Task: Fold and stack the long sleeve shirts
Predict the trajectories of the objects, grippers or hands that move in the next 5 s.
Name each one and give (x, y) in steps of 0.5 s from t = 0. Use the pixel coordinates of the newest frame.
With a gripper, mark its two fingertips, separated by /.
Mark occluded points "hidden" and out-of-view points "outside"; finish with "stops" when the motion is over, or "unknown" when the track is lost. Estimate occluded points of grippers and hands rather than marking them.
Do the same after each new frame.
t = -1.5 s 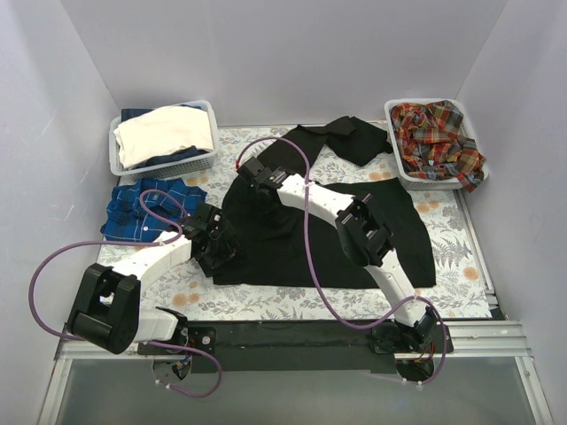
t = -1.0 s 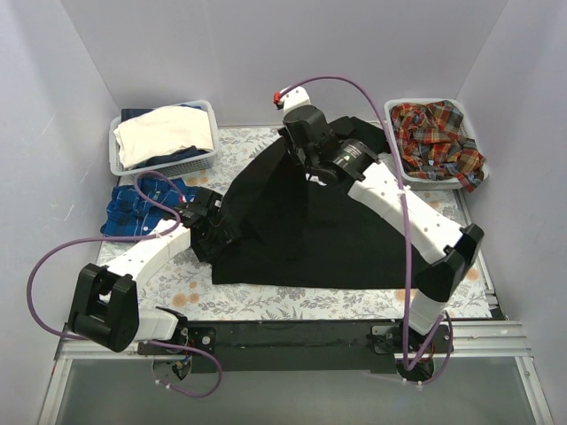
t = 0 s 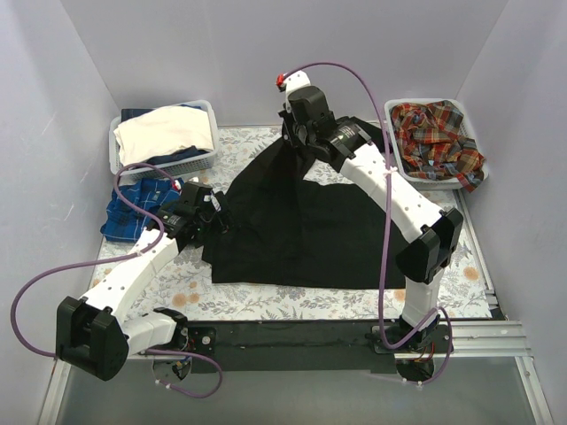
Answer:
robot's left gripper: (216, 236)/(238, 224) (217, 238)/(239, 226) (223, 234)/(245, 222) (231, 237)/(249, 227) (244, 236)/(259, 226) (254, 236)/(269, 226) (264, 249)/(280, 240) (259, 252)/(275, 244) (256, 252)/(273, 244) (252, 255)/(269, 247) (250, 256)/(267, 248)
robot's right gripper: (296, 128)/(296, 128) (308, 161)/(308, 161) (337, 221)/(337, 221) (338, 243)/(338, 243) (342, 266)/(342, 266) (353, 303)/(355, 303) (335, 321)/(350, 312) (351, 301)/(371, 297) (362, 317)/(380, 315) (362, 318)/(362, 318) (366, 241)/(366, 241)

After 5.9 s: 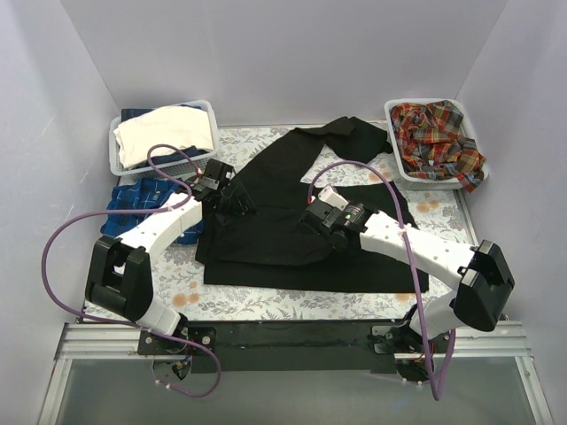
robot's left gripper: (239, 225)/(256, 214) (244, 229)/(260, 218) (245, 229)/(261, 219) (244, 235)/(261, 225) (246, 239)/(263, 230) (245, 239)/(263, 231) (245, 239)/(262, 231) (245, 239)/(262, 230) (245, 239)/(262, 230) (245, 239)/(262, 230) (243, 248)/(260, 239)
robot's right gripper: (373, 227)/(373, 227) (384, 240)/(407, 221) (375, 206)/(403, 196) (360, 246)/(373, 247) (362, 286)/(372, 288) (369, 277)/(386, 283) (373, 271)/(393, 279) (373, 270)/(390, 275) (371, 267)/(383, 270) (374, 272)/(375, 272) (390, 244)/(390, 244)

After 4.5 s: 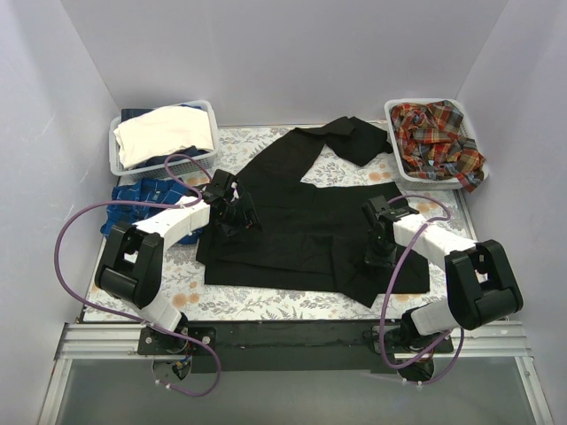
black long sleeve shirt: (310, 228) (310, 227) (310, 227) (310, 227) (310, 227) (310, 231) (309, 236) (313, 243) stops
robot's left gripper: (245, 239)/(262, 230) (243, 248)/(260, 239) (243, 248)/(260, 239) (241, 248)/(258, 239) (237, 229)/(255, 220) (244, 263)/(260, 253) (235, 284)/(250, 270) (226, 277)/(242, 262) (231, 256)/(248, 244) (222, 275)/(239, 262) (210, 297)/(225, 280)
robot's right gripper: (373, 272)/(374, 272) (388, 249)/(388, 249) (403, 239)/(403, 239) (403, 227)/(415, 227) (374, 229)/(384, 229) (344, 261)/(353, 261) (340, 280)/(347, 280) (351, 283)/(358, 283) (341, 258)/(349, 257) (350, 269)/(358, 269) (353, 259)/(362, 258)

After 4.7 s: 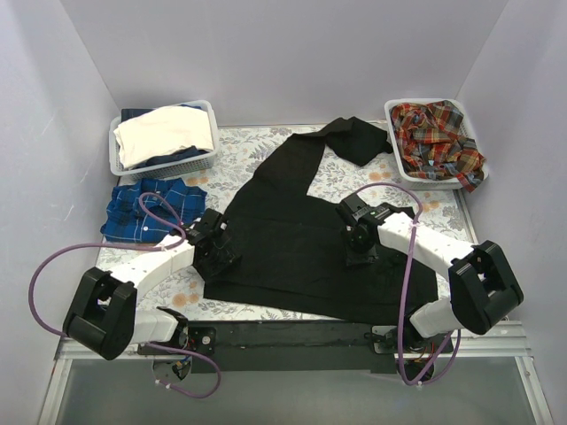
black long sleeve shirt: (315, 246) (312, 246) (310, 247) (308, 247) (307, 247) (307, 247) (307, 248) (305, 249) (303, 248) (301, 245) (300, 244)
robot's left gripper: (221, 278)/(238, 264) (210, 288)/(225, 270) (233, 209)/(254, 196) (236, 181)/(256, 172) (240, 178)/(260, 172) (242, 178)/(260, 175) (253, 178)/(253, 178) (250, 190)/(250, 190) (242, 190)/(242, 190) (241, 164)/(241, 164) (236, 171)/(236, 171)
robot's right gripper: (349, 268)/(357, 267) (358, 250)/(367, 250) (390, 210)/(404, 213) (388, 200)/(403, 204) (386, 210)/(401, 213) (386, 208)/(400, 211) (388, 208)/(401, 210) (388, 213)/(405, 217) (384, 216)/(385, 216) (390, 205)/(390, 205) (380, 203)/(396, 204)

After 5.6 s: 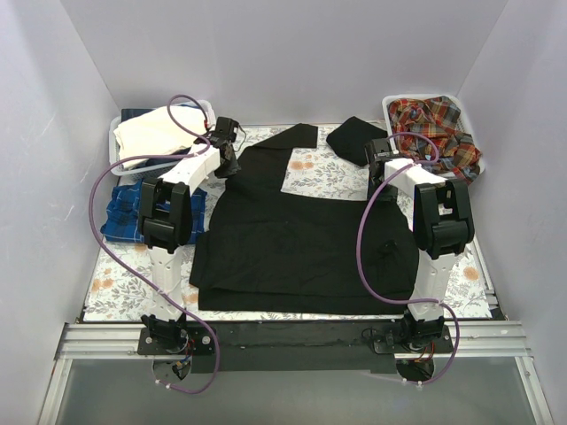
black long sleeve shirt: (299, 243) (298, 240) (299, 239) (299, 239) (299, 239) (299, 239) (299, 238) (300, 240) (302, 243) (303, 251) (302, 256)
robot's left gripper: (228, 175)/(228, 175) (228, 174)/(228, 174) (231, 180)/(231, 180) (232, 175)/(232, 175) (232, 174)/(232, 174) (232, 171)/(232, 171) (233, 171)/(233, 171) (233, 169)/(233, 169) (228, 174)/(228, 174) (225, 209)/(225, 209) (222, 240)/(222, 240)
robot's right gripper: (375, 204)/(388, 205) (368, 199)/(385, 201) (368, 193)/(368, 193) (366, 194)/(377, 196) (364, 193)/(378, 196) (358, 190)/(374, 194) (364, 191)/(364, 191) (369, 191)/(369, 191) (373, 195)/(373, 195) (378, 217)/(378, 217) (376, 240)/(387, 244)

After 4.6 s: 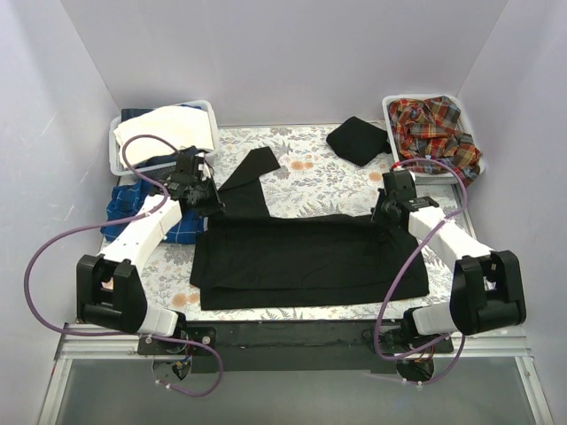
robot's left gripper: (225, 211)/(225, 211) (222, 241)/(222, 241) (224, 251)/(224, 251) (224, 256)/(224, 256) (226, 258)/(226, 258) (227, 258)/(227, 258) (215, 244)/(231, 234) (219, 213)/(237, 204) (233, 189)/(250, 183) (241, 177)/(259, 172) (247, 173)/(250, 172)
robot's right gripper: (378, 219)/(378, 219) (376, 241)/(388, 245) (377, 222)/(387, 226) (361, 219)/(368, 221) (380, 233)/(385, 235) (394, 240)/(399, 241) (361, 225)/(366, 226) (360, 259)/(365, 260) stops

